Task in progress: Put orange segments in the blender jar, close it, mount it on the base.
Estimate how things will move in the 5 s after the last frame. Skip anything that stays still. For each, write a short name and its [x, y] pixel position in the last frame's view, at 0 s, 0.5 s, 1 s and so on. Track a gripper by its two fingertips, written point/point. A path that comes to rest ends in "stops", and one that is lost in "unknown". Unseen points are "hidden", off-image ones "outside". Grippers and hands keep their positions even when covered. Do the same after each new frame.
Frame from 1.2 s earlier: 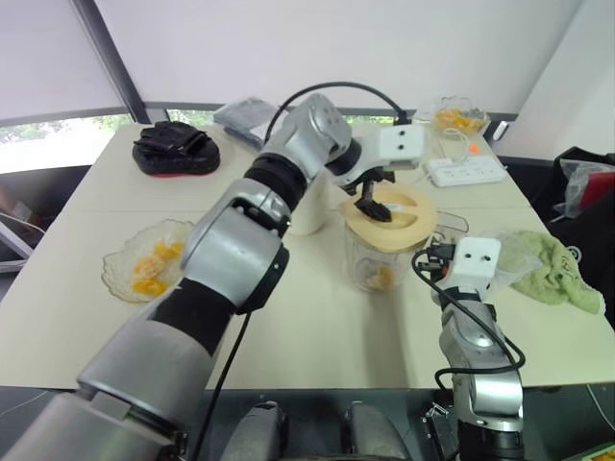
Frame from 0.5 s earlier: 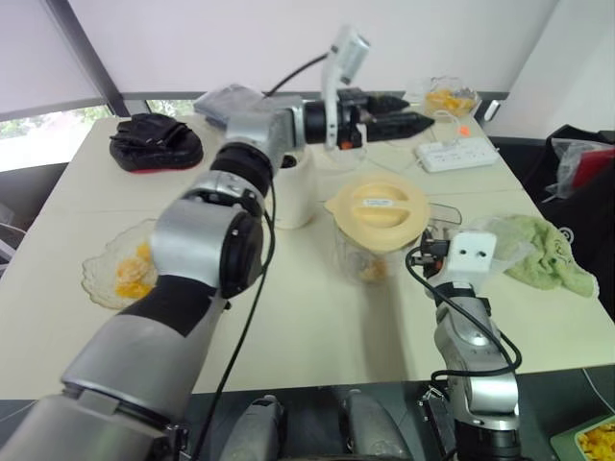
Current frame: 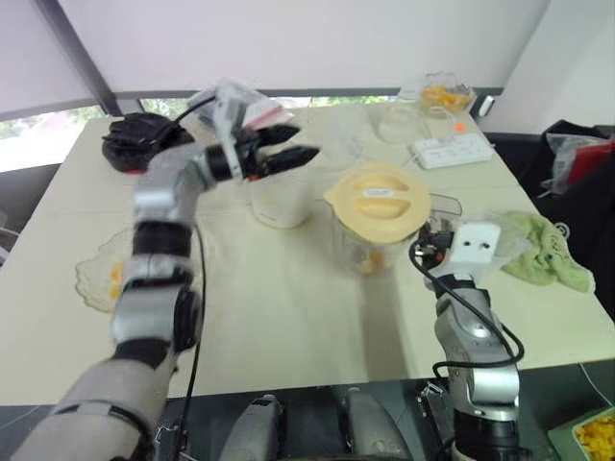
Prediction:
clear blender jar: [378, 226] [378, 200] [352, 109] [301, 50] [265, 58] [259, 81] [265, 90] [258, 95] [251, 97] [245, 98] [250, 105]
yellow blender lid: [380, 201] [381, 172] [350, 52] hidden hidden [255, 13] [259, 24] [251, 31] [242, 34] [234, 36] [239, 47]
orange segments: [371, 261] [370, 236] [354, 160] [310, 105] [274, 112] [265, 133] [273, 139] [269, 143] [263, 145] [258, 146] [261, 151]
left gripper: [320, 150]/[301, 129] [282, 261]/[255, 233] [280, 260]/[249, 236] [274, 261]/[240, 241] [268, 262]/[233, 242] [268, 264]/[233, 243] [272, 267]/[238, 245] [273, 268]/[239, 245] [272, 270]/[238, 247] [271, 273]/[237, 251] [276, 272]/[243, 250]
right gripper: [433, 219]/[448, 220] [434, 190]/[449, 192] [410, 83]/[425, 84] [356, 16]/[370, 17] [315, 32]/[329, 33] [307, 62]/[321, 64] [312, 67]/[327, 69] [305, 74]/[319, 76] [297, 77]/[311, 79] [289, 80]/[304, 82] [293, 89]/[308, 90]

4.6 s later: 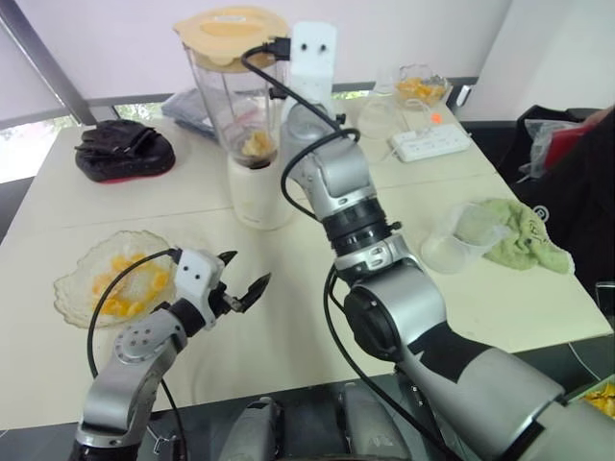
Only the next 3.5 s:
clear blender jar: [245, 98] [251, 106] [256, 109] stops
yellow blender lid: [234, 36] [240, 50] [246, 53] [244, 53] [246, 53] [245, 53] [240, 55] [242, 58]
orange segments: [257, 146] [262, 153] [267, 154] [264, 154] [265, 154] stops
left gripper: [271, 273]/[237, 251] [277, 272]/[244, 250] [282, 270]/[248, 246] [282, 269]/[249, 245] [283, 268]/[249, 244] [286, 268]/[253, 243] [289, 269]/[257, 244] [286, 262]/[254, 237]
right gripper: [289, 80]/[304, 82] [294, 91]/[309, 93] [300, 93]/[316, 95] [296, 98]/[333, 99] [299, 115]/[346, 115] [306, 120]/[354, 118] [307, 118]/[354, 116] [332, 138]/[380, 136]

